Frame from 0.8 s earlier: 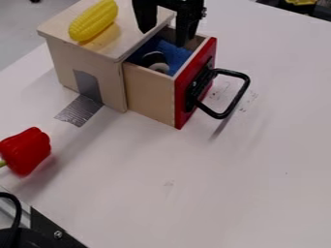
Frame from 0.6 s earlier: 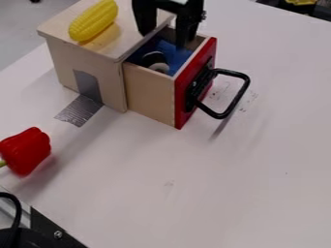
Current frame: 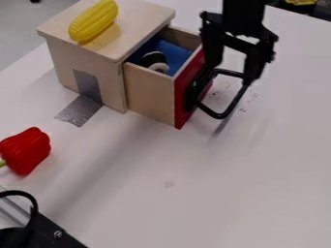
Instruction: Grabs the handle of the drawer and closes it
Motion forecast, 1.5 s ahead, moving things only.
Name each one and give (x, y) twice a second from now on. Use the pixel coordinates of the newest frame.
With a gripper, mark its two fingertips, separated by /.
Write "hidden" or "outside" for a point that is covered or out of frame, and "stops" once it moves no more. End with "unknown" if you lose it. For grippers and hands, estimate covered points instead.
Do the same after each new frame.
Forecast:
wooden drawer with red front and black handle: (172, 78) (171, 77) (166, 76) (161, 74)
black robot gripper: (213, 67)/(247, 85) (219, 87)/(251, 101) (216, 98)/(238, 109) (214, 110)/(224, 117)

